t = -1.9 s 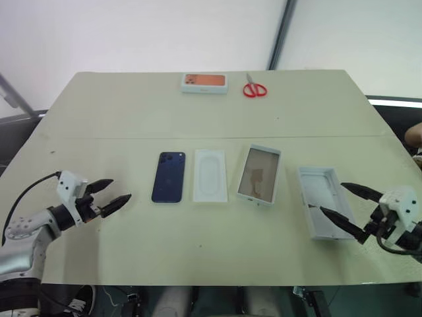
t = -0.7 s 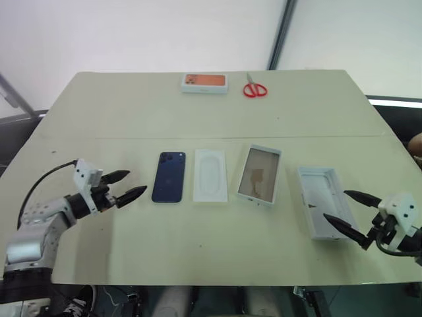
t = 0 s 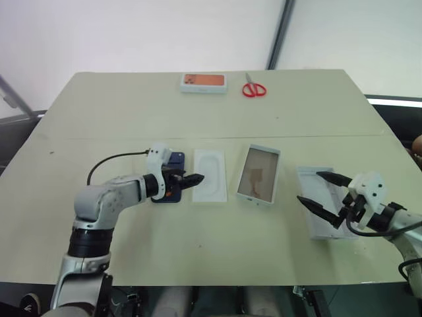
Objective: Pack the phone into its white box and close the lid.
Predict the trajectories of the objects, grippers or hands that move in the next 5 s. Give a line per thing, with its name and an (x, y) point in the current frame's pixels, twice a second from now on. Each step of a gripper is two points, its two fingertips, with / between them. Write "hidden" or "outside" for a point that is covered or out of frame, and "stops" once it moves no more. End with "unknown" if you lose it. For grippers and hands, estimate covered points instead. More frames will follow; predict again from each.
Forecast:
white insert tray: (210, 176) (210, 176) (208, 167) (205, 159) (210, 161) (214, 161) (224, 163) (240, 172) (241, 182) stops
white box base with brown interior: (259, 175) (259, 175) (259, 175) (259, 175) (259, 175) (251, 178) (239, 190) stops
left gripper: (187, 172)/(204, 176) (208, 178)/(216, 177) (202, 171)/(208, 170) (196, 164)/(199, 163) (198, 166)/(200, 165) (202, 166)/(204, 166) (211, 168)/(213, 167) (228, 176)/(229, 176) (236, 178)/(239, 177) (226, 168)/(236, 164) (195, 149)/(212, 158)
right gripper: (316, 172)/(297, 196) (312, 170)/(292, 193) (291, 172)/(274, 197) (270, 174)/(256, 200) (248, 183)/(239, 207) (241, 200)/(237, 204) (229, 203)/(228, 223) (280, 190)/(272, 215) (277, 181)/(268, 205) (265, 160)/(253, 182) (243, 162)/(239, 169)

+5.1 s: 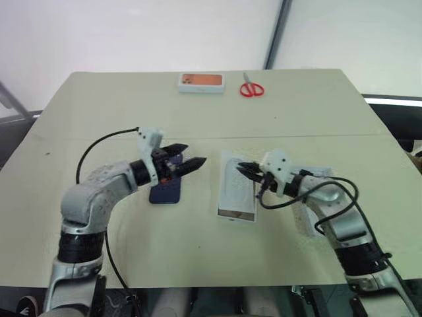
dark blue phone: (168, 177) (168, 177) (168, 177) (168, 177) (168, 177) (169, 176) (174, 174) (175, 174) (177, 175) (208, 170) (219, 172)
white insert tray: (237, 182) (236, 182) (237, 190) stops
left gripper: (189, 145)/(207, 158) (174, 147)/(190, 162) (172, 144)/(189, 160) (168, 149)/(184, 162) (146, 170)/(158, 170) (159, 176)/(167, 173) (176, 176)/(183, 172) (178, 183)/(183, 181) (180, 182)/(185, 180) (211, 179)/(216, 177) (224, 180)/(228, 178)
right gripper: (238, 163)/(236, 167) (234, 182)/(233, 184) (229, 207)/(229, 209) (220, 182)/(220, 184) (194, 169)/(193, 171) (186, 177)/(186, 179) (186, 175)/(186, 178) (190, 170)/(189, 173) (200, 137)/(194, 146) (249, 166)/(240, 194) (259, 182)/(250, 212)

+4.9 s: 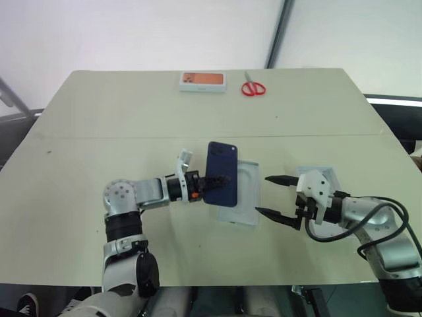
dark blue phone: (221, 174) (209, 164) (208, 163) (209, 164) (213, 173) (218, 184) (222, 184) (225, 186) (225, 187) (229, 187) (234, 188)
white insert tray: (239, 192) (240, 191) (240, 190) (227, 188) (225, 187) (226, 187) (226, 187) (226, 187) hidden hidden hidden
white box base with brown interior: (239, 190) (239, 190) (239, 190) (228, 189) (225, 188) (225, 188) (225, 188) (225, 188) (225, 188) (229, 189) (234, 189)
left gripper: (226, 182)/(231, 180) (214, 172)/(219, 170) (213, 171)/(218, 169) (214, 172)/(219, 170) (218, 178)/(223, 176) (224, 186)/(229, 183) (223, 186)/(234, 182) (213, 183)/(225, 180) (192, 177)/(200, 175) (203, 186)/(205, 184) (213, 189)/(215, 188)
right gripper: (264, 178)/(255, 208) (240, 199)/(234, 229) (234, 211)/(232, 225) (221, 207)/(219, 224) (235, 194)/(231, 215) (256, 180)/(250, 203) (250, 177)/(243, 199) (248, 177)/(240, 199) (245, 177)/(241, 191) (246, 182)/(245, 186) (253, 179)/(253, 181)

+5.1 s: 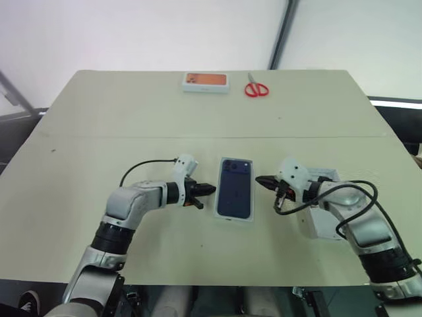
dark blue phone: (235, 188) (246, 189) (255, 190) stops
white box base with brown interior: (235, 190) (246, 191) (255, 191) stops
white box lid with blue phone picture: (326, 203) (326, 203) (326, 203) (326, 203) (326, 203) (326, 203) (326, 203) (317, 194) (262, 158) (233, 153) (221, 177)
left gripper: (214, 190)/(216, 188) (225, 191)/(227, 190) (234, 192)/(236, 192) (222, 185)/(226, 190) (197, 168)/(204, 185) (193, 166)/(198, 191) (195, 165)/(202, 191) (196, 165)/(203, 189) (188, 153)/(199, 172) (185, 148)/(197, 166) (185, 151)/(197, 168)
right gripper: (255, 178)/(255, 180) (265, 184)/(265, 186) (273, 188)/(273, 190) (281, 190)/(276, 196) (303, 189)/(284, 203) (309, 193)/(286, 211) (305, 197)/(289, 207) (298, 191)/(293, 194) (251, 158)/(249, 157) (227, 148)/(224, 145) (216, 174)/(213, 172)

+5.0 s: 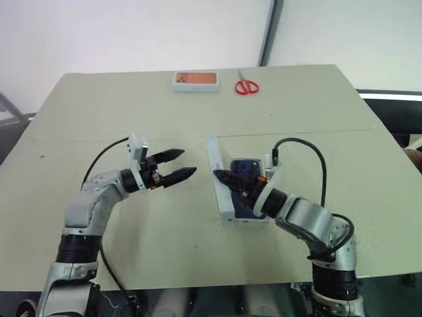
white box lid with blue phone picture: (221, 177) (224, 178) (228, 178) (239, 186) (241, 187) (245, 188) (255, 189) stops
left gripper: (185, 151)/(197, 168) (196, 175)/(198, 176) (220, 176)/(221, 178) (241, 178)/(243, 179) (216, 172)/(218, 173) (224, 182)/(225, 183) (233, 182)/(234, 183) (232, 181)/(233, 182) (238, 163)/(240, 165) (228, 173)/(234, 180) (201, 154)/(214, 170)
right gripper: (216, 174)/(213, 172) (220, 170)/(217, 168) (227, 169)/(224, 165) (293, 166)/(273, 167) (270, 175)/(268, 176) (268, 172)/(267, 174) (274, 172)/(272, 174) (273, 178)/(272, 179) (270, 165)/(269, 166) (269, 174)/(260, 184) (276, 157)/(256, 179)

